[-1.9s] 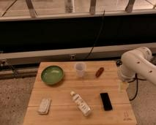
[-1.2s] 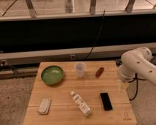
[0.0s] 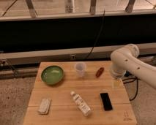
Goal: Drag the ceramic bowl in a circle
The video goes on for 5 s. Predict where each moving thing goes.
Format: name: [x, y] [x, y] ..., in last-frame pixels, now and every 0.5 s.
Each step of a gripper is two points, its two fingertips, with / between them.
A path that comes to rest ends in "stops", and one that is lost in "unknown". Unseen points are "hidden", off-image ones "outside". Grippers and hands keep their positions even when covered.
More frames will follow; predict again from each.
robot's right gripper: [114, 87]/[109, 70] [110, 84]/[104, 68] [102, 82]/[95, 66] [96, 79]/[88, 65] [93, 78]/[83, 65] [89, 78]/[78, 66] [84, 77]/[72, 66] [79, 76]/[67, 67] [77, 77]/[64, 69] [76, 77]/[63, 70] [74, 78]/[61, 71]

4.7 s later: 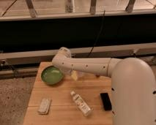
robot's right gripper: [75, 78]/[62, 71] [73, 79]/[60, 72] [71, 80]/[58, 73] [70, 81]/[57, 75] [69, 81]/[56, 76] [68, 82]/[55, 77] [68, 82]/[55, 77] [68, 82]/[55, 77] [68, 83]/[55, 78] [67, 83]/[54, 78] [67, 84]/[54, 79]

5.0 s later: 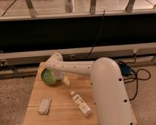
green ceramic bowl: [52, 75] [52, 75] [52, 75] [52, 75] [54, 78] [51, 80] [49, 81] [50, 80] [53, 79] [54, 79] [56, 79]
robot's right gripper: [67, 84]/[54, 79] [67, 84]/[53, 80] [66, 84]/[54, 80] [65, 84]/[54, 81] [62, 83]/[58, 82] [56, 84]/[56, 83] [59, 83]/[58, 83] [59, 83]/[58, 83] [61, 82]/[60, 82] [64, 82]/[63, 82] [64, 82]/[63, 82]

